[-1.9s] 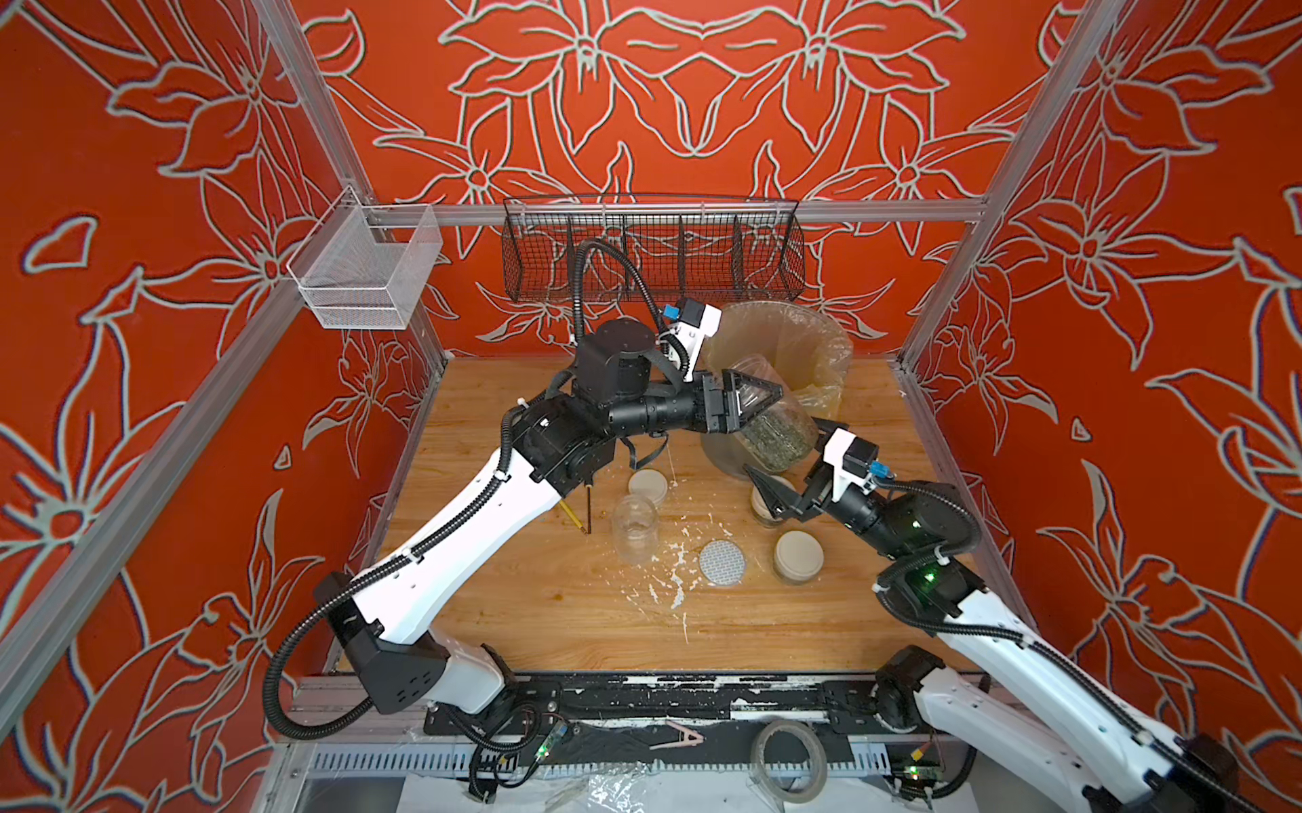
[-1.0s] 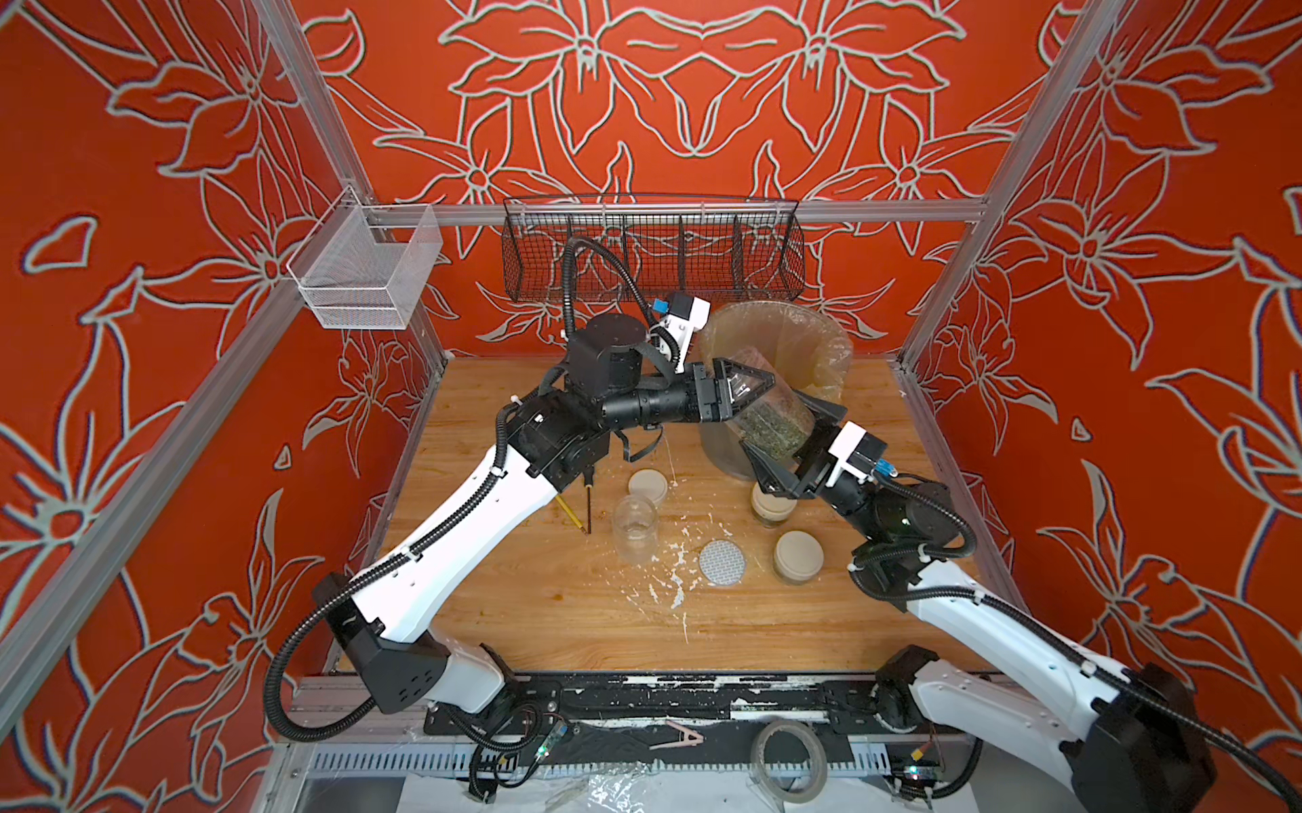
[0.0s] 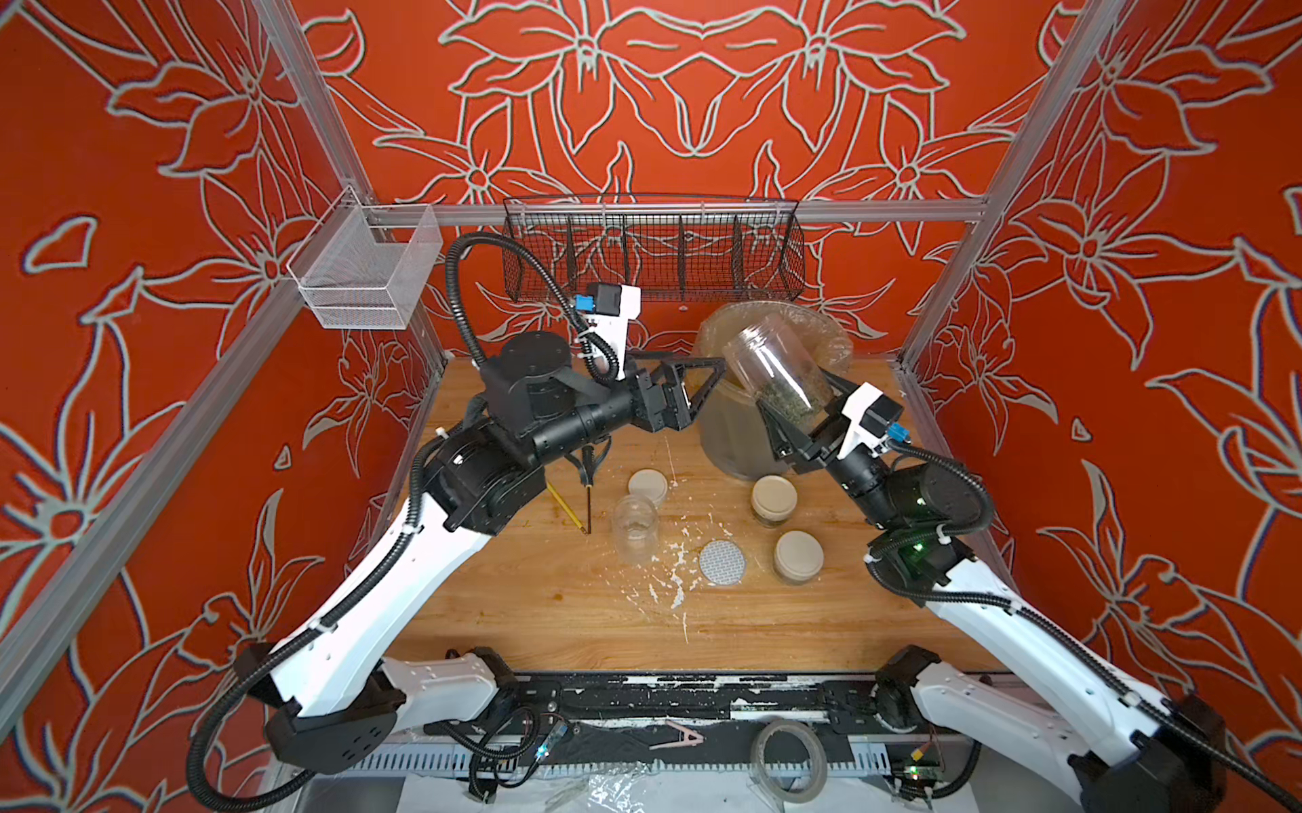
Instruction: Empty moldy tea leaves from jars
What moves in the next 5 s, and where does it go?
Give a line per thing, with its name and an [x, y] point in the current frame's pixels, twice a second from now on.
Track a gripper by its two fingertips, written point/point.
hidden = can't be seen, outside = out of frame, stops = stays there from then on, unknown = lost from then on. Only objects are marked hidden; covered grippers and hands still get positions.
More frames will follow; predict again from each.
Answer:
large clear glass jar: [779, 370] [781, 323] [773, 328] [770, 340] [770, 350] [771, 355] [768, 352] [765, 352] [768, 350] [772, 358] [767, 365]
robot's left gripper: [674, 356]/[724, 364] [661, 388]/[712, 415] [657, 393]/[707, 422] [651, 395]/[703, 423] stops
robot's right gripper: [761, 399]/[803, 364] [774, 332]/[820, 314] [758, 341]/[799, 331] [757, 351]/[798, 345] [757, 357]/[798, 353] [757, 354]/[799, 351] [754, 352]/[795, 350] [754, 352]/[795, 350] [759, 351]/[801, 348] [766, 361]/[809, 355] [761, 365]/[804, 353]

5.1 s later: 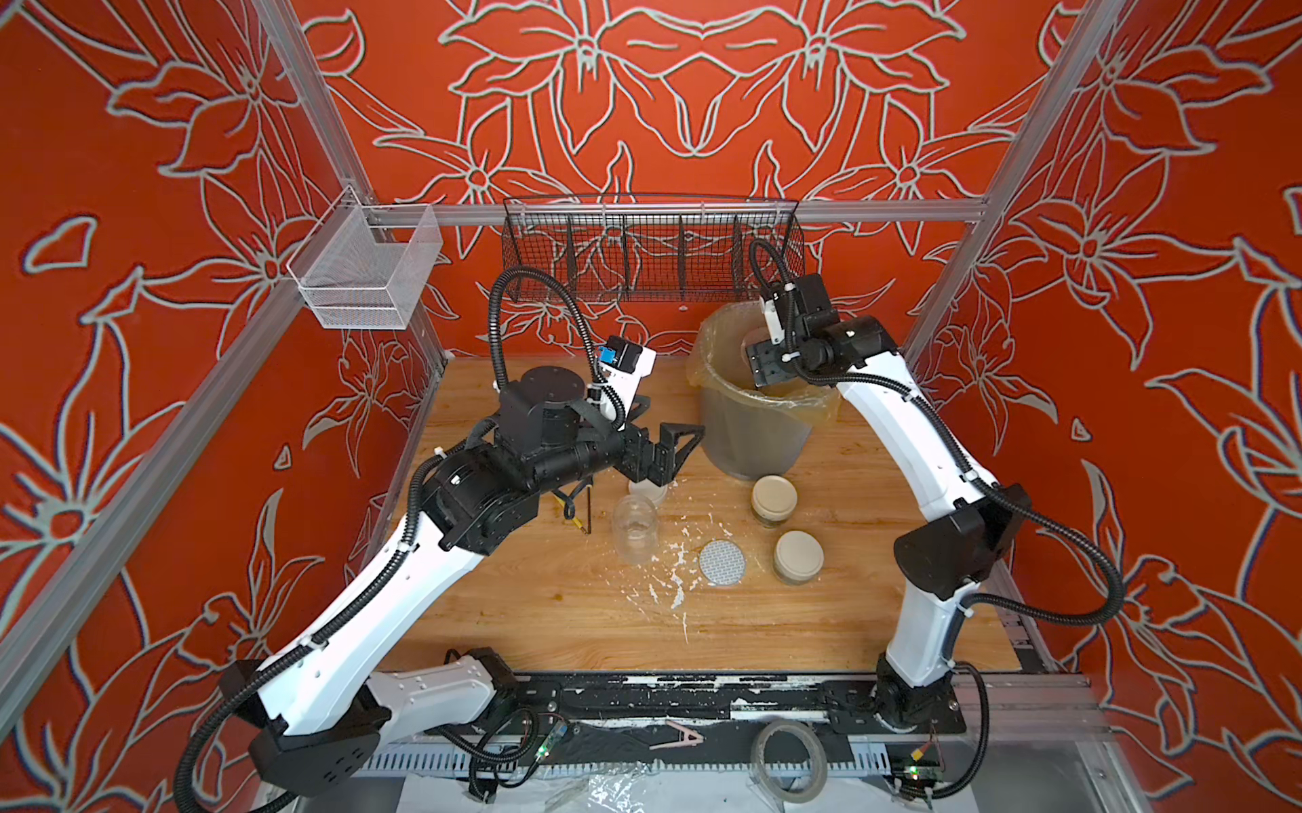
large clear glass jar: [765, 366] [765, 366] [766, 364] [766, 363] [766, 358] [778, 338] [788, 327] [788, 325] [789, 324] [786, 318] [780, 310]
robot's left gripper: [652, 403]/[703, 432] [653, 401]/[704, 431] [653, 401]/[704, 431] [655, 402]/[705, 432] [660, 400]/[710, 431] [745, 355]/[771, 416] [776, 304]/[793, 363] [778, 291]/[796, 352] [775, 290]/[790, 346] [777, 282]/[795, 336] [765, 279]/[796, 314]
robot's right gripper: [758, 363]/[801, 350] [756, 363]/[799, 350] [751, 359]/[792, 341] [752, 368]/[794, 351] [759, 365]/[803, 352] [772, 338]/[818, 333] [774, 339]/[819, 336] [769, 330]/[811, 331] [767, 321]/[806, 328] [771, 312]/[810, 318] [768, 286]/[805, 296]

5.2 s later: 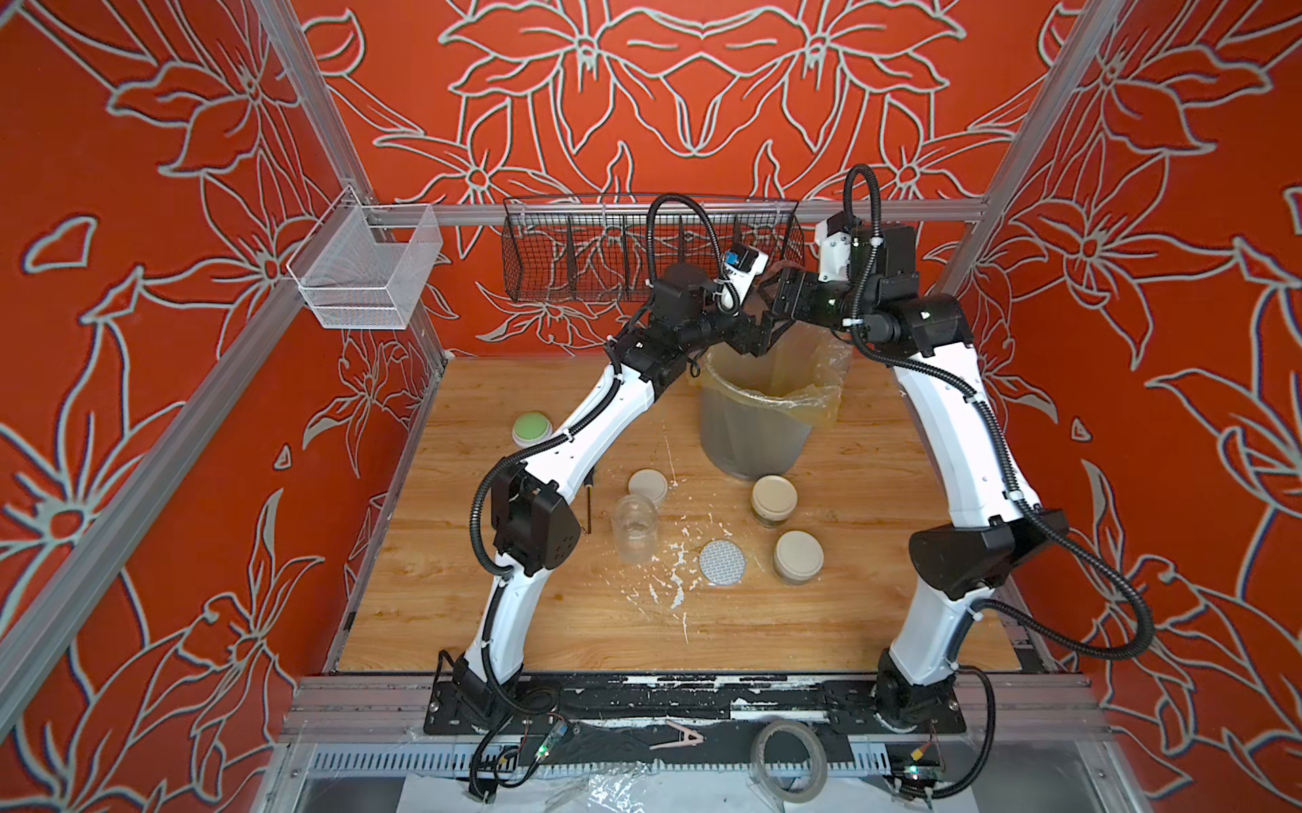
large clear glass jar: [777, 307] [784, 310] [772, 342] [774, 325] [775, 300] [761, 298] [759, 293] [747, 283] [698, 320] [611, 442] [562, 525]
robot's left gripper: [755, 289]/[791, 313] [732, 296]/[776, 321] [683, 316]/[728, 350] [696, 314]/[735, 360] [742, 275]/[772, 332] [749, 265]/[778, 324] [752, 263]/[777, 314] [749, 263]/[774, 309] [645, 253]/[694, 274] [546, 431]/[593, 436] [540, 549]/[586, 549]
robot's right gripper: [760, 287]/[798, 297] [768, 284]/[811, 290] [750, 329]/[793, 323] [760, 315]/[804, 317] [782, 274]/[811, 290] [766, 273]/[781, 296] [765, 267]/[776, 292] [767, 271]/[780, 301] [797, 276]/[818, 297] [765, 339]/[798, 351] [763, 350]/[798, 359]

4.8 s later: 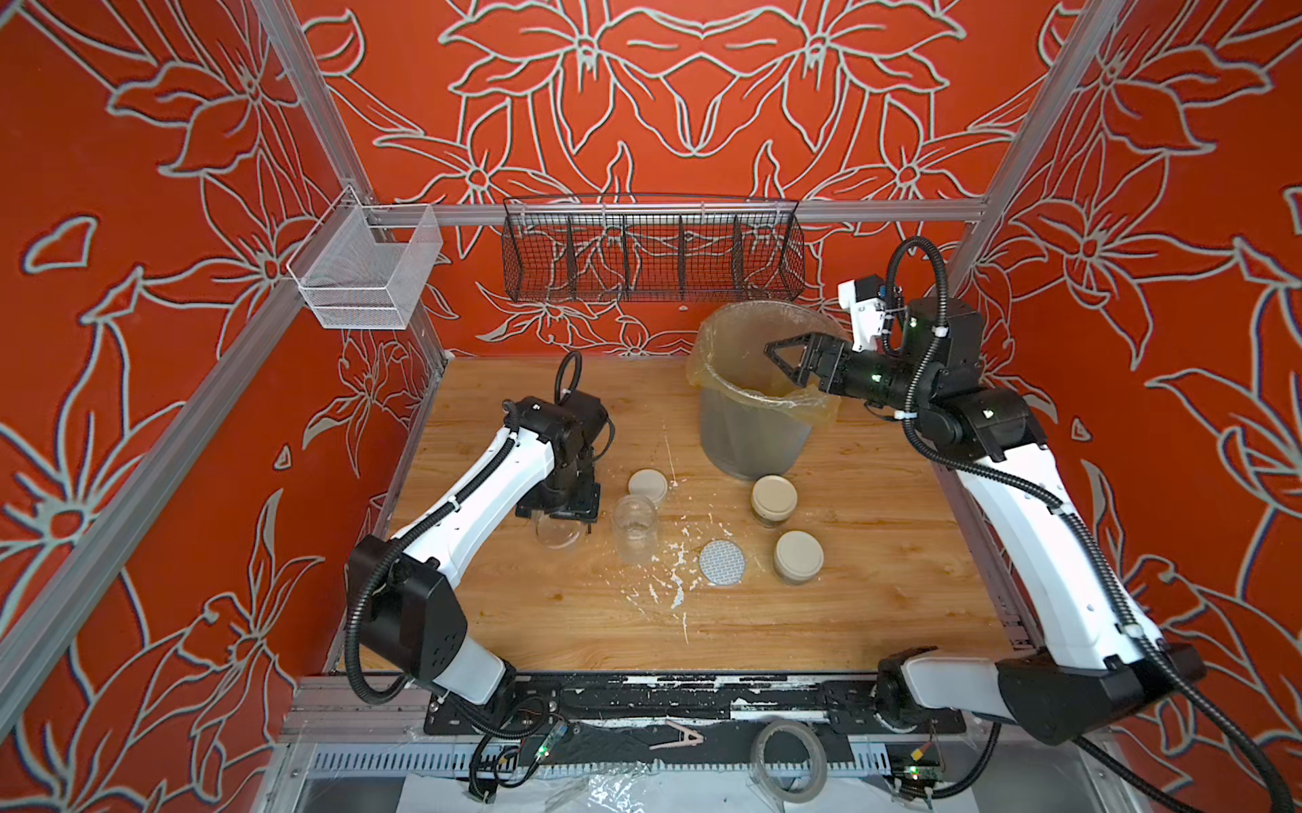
large clear glass jar: [559, 516] [566, 538] [572, 559] hidden hidden hidden hidden hidden [574, 563] stops
glass jar of tea leaves: [797, 557] [797, 557] [797, 557] [797, 557] [797, 557] hidden hidden hidden [763, 490] [748, 475] [728, 457]
beige jar lid: [800, 553] [800, 553] [800, 553] [800, 553] [800, 553] hidden hidden hidden hidden hidden [716, 449]
robot's left gripper: [538, 518]/[584, 521] [550, 561]/[595, 558] [547, 562]/[602, 558] [542, 507]/[600, 499] [673, 500]/[730, 518] [765, 542]/[820, 572] [771, 543]/[820, 576] [777, 544]/[817, 570] [753, 505]/[799, 526] [682, 449]/[724, 455] [701, 457]/[739, 463]
robot's right gripper: [766, 349]/[800, 358] [763, 354]/[798, 361] [762, 358]/[798, 365] [770, 371]/[809, 378] [856, 462]/[911, 477] [895, 547]/[953, 575] [886, 551]/[943, 580] [884, 548]/[941, 576] [858, 510]/[910, 517] [777, 492]/[808, 458] [733, 487]/[753, 432]

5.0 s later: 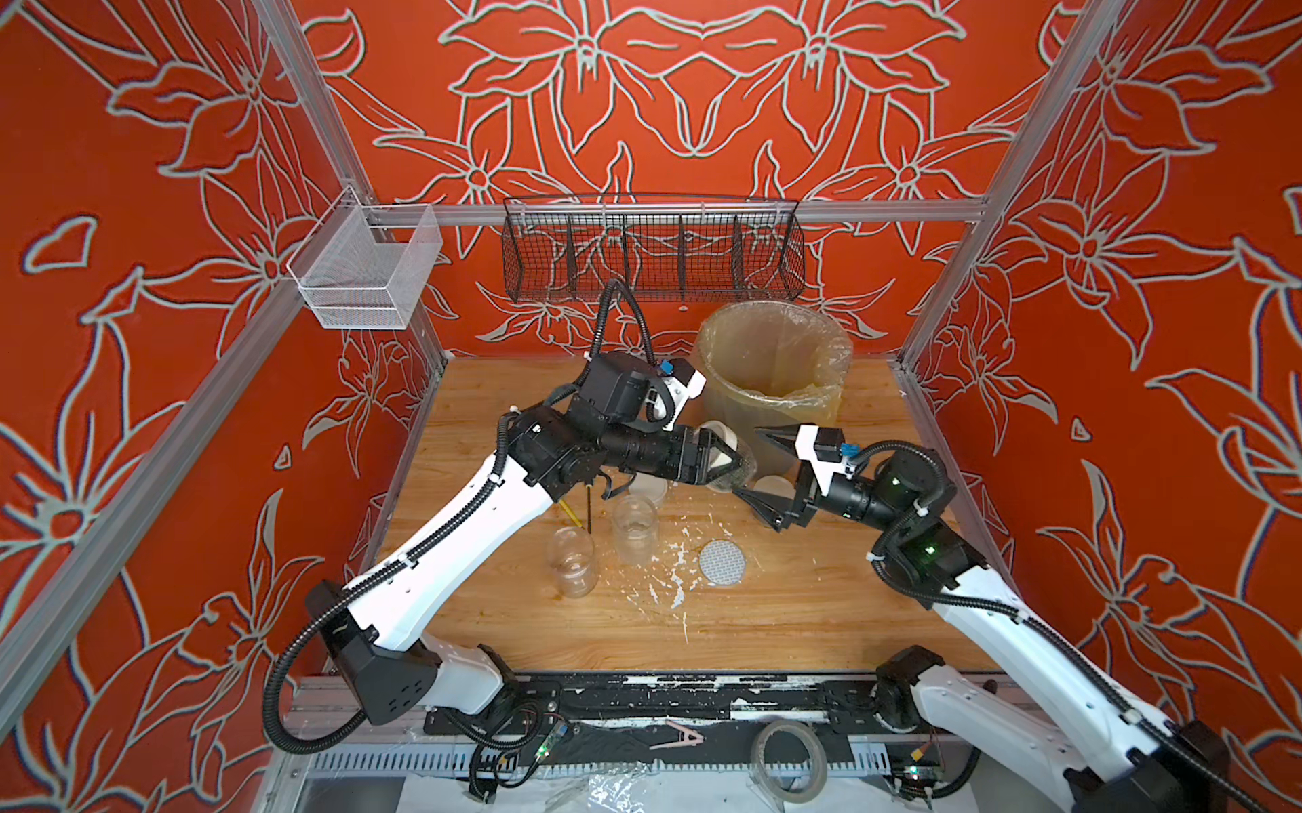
glass jar of tea leaves: [728, 457] [732, 453] [734, 451] [736, 450] [736, 450] [736, 448] [740, 444] [743, 438] [747, 435] [740, 448] [735, 453]
beige jar lid: [716, 449] [718, 447] [720, 443] [722, 441] [720, 443] [722, 439] [725, 434] [726, 426] [730, 423] [724, 441] [719, 448]
robot's left gripper: [701, 457]/[739, 463] [705, 456]/[741, 461] [707, 453]/[744, 457] [680, 407]/[726, 432] [700, 415]/[729, 467] [712, 426]/[735, 466] [709, 422]/[746, 427] [709, 428]/[745, 403] [694, 394]/[741, 395] [707, 407]/[724, 474] [721, 417]/[727, 485]
robot's right gripper: [733, 487]/[753, 432] [711, 485]/[723, 434] [709, 479]/[726, 430] [713, 474]/[733, 422] [715, 485]/[731, 430] [714, 483]/[730, 427] [717, 458]/[744, 409] [721, 448]/[749, 401] [723, 451]/[753, 403] [720, 479]/[741, 426] [718, 486]/[736, 429]

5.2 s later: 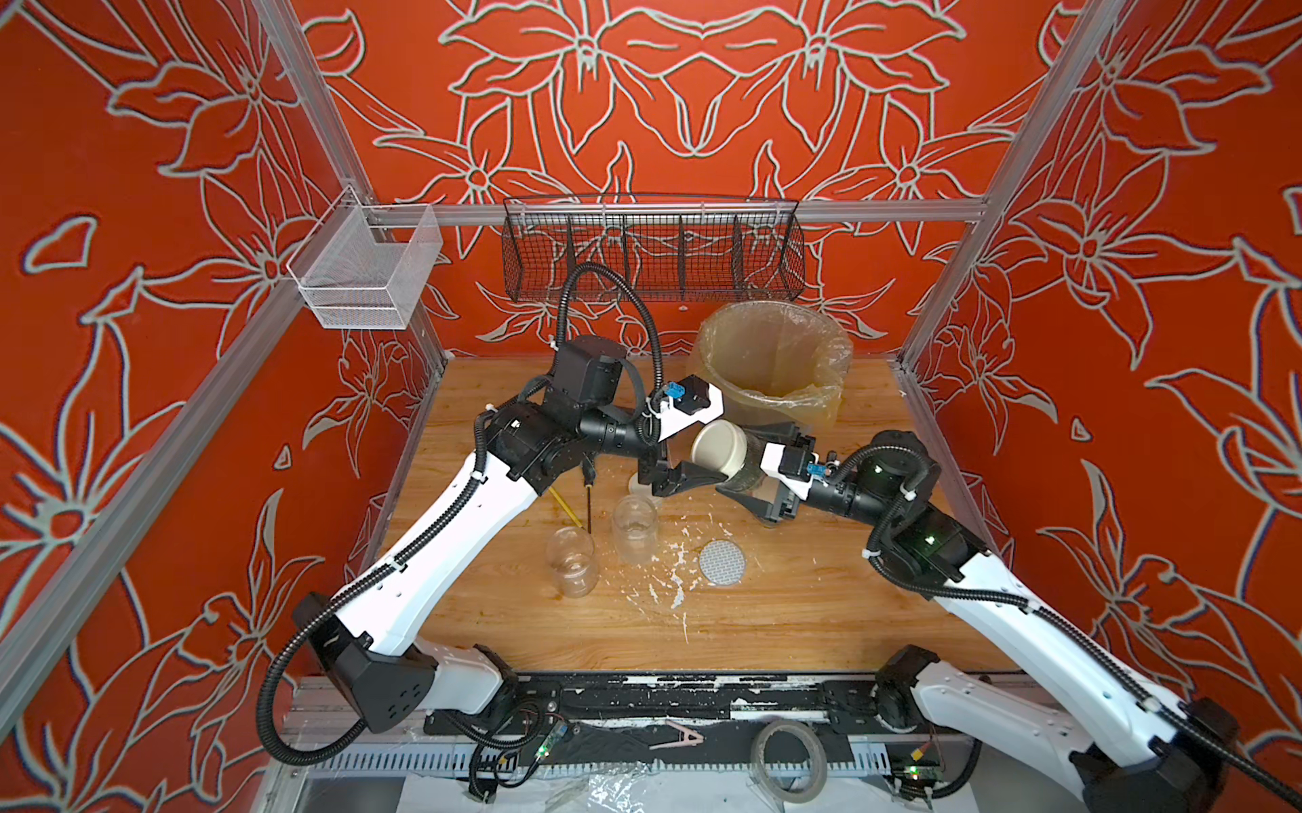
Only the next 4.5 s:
glass jar of tea leaves: [734, 453] [734, 451] [743, 425] [751, 417] [787, 406] [814, 417] [812, 421] [792, 430] [772, 439] [757, 440]
beige jar lid: [718, 449] [718, 447] [721, 411] [698, 398] hidden hidden hidden hidden [681, 596] [681, 596]
robot's left gripper: [720, 420]/[725, 478] [725, 423]/[729, 476] [720, 405]/[738, 442] [681, 395]/[720, 382] [679, 477]/[725, 486] [673, 561]/[715, 582] [664, 581]/[702, 601] [664, 572]/[713, 595] [663, 479]/[716, 487] [706, 435]/[751, 441]
robot's right gripper: [718, 487]/[734, 430] [717, 486]/[733, 430] [720, 459]/[745, 406] [730, 436]/[759, 392] [763, 410]/[809, 379] [789, 412]/[838, 396] [787, 419]/[836, 404] [787, 419]/[835, 403] [756, 443]/[793, 413] [729, 462]/[752, 420]

